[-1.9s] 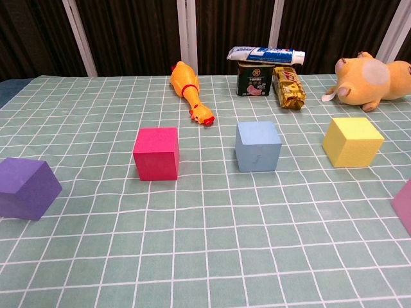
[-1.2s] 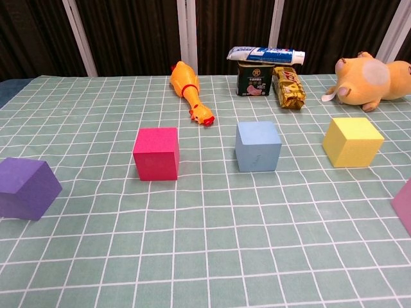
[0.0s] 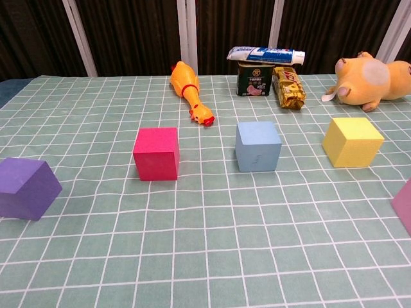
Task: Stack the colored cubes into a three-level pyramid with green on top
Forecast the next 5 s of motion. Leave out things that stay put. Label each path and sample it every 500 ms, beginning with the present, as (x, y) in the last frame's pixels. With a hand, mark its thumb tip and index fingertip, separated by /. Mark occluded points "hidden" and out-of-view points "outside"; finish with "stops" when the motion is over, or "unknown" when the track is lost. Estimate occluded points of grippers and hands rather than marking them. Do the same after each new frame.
red cube: (157, 153) (157, 153) (157, 153) (157, 153) (160, 152) (170, 140) (194, 137) (205, 141) (216, 146) (220, 147) (222, 147)
left robot hand: outside (54, 115)/(88, 46) (110, 142)/(142, 83) (130, 153)/(161, 98) (143, 155)/(171, 106) (158, 144)/(183, 96) (183, 140)/(207, 93) (195, 144)/(216, 98) (206, 149)/(226, 104) (211, 152)/(230, 106) (214, 152)/(232, 107)

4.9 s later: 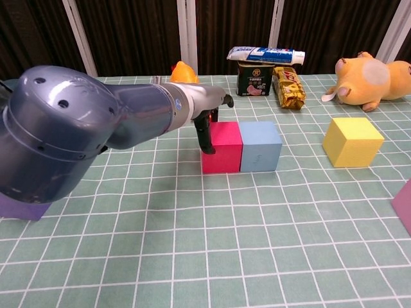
left robot hand: (214, 152)/(232, 107) (216, 153)/(234, 107) (215, 161)/(235, 111) (210, 161)/(231, 109) (204, 157)/(225, 104) (214, 160)/(234, 108) (222, 157)/(240, 109) (223, 156)/(241, 109) (223, 158)/(240, 111) (225, 157)/(242, 108) (228, 155)/(245, 106)

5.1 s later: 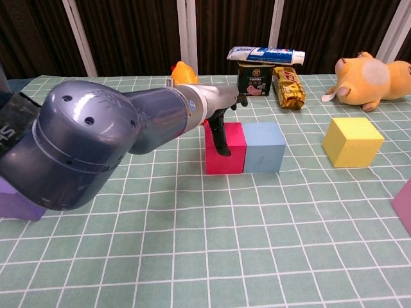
left robot hand: (229, 154)/(245, 105) (230, 158)/(246, 108) (210, 148)/(230, 92) (169, 133)/(193, 80) (184, 144)/(207, 98) (198, 148)/(221, 101) (202, 150)/(224, 103) (202, 150)/(222, 101) (183, 140)/(204, 89) (113, 115)/(131, 52) outside

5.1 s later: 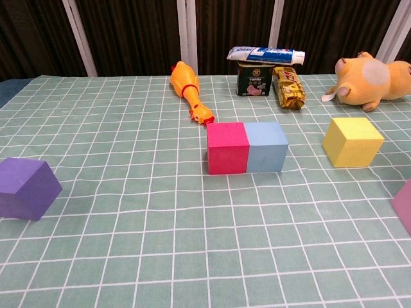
yellow cube: (352, 142) (352, 142) (352, 142) (351, 143) (342, 142) (323, 139) (308, 141) (306, 143) (301, 143) (298, 145) (297, 146)
right robot hand: outside (383, 133)/(349, 81) (371, 150)/(339, 102) (362, 150)/(333, 103) (349, 148)/(323, 100) (330, 145)/(304, 96) (313, 148)/(287, 98) (309, 149)/(283, 101) (304, 150)/(278, 101) (301, 151)/(275, 103) (300, 153)/(273, 105)

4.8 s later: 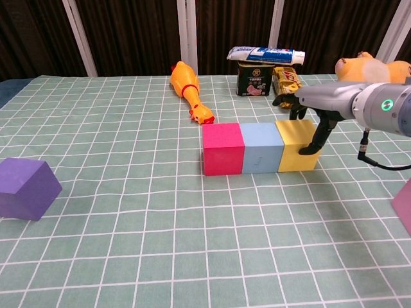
right robot hand: (301, 152)/(274, 104) (299, 154)/(272, 107) (299, 157)/(272, 109) (306, 154)/(278, 102) (310, 152)/(284, 98) (302, 152)/(279, 99) (298, 152)/(276, 99) (294, 151)/(273, 99) stops

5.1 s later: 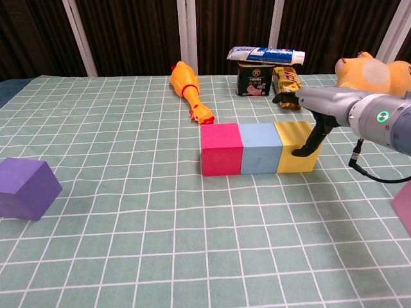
right robot hand: (293, 153)/(274, 101) (293, 153)/(274, 99) (324, 144)/(301, 87) (337, 161)/(311, 106) (346, 174)/(318, 121) (343, 182)/(315, 131) (337, 184)/(311, 132) (343, 160)/(318, 105) (386, 146)/(351, 87) (410, 182)/(374, 120) (410, 212)/(384, 149)

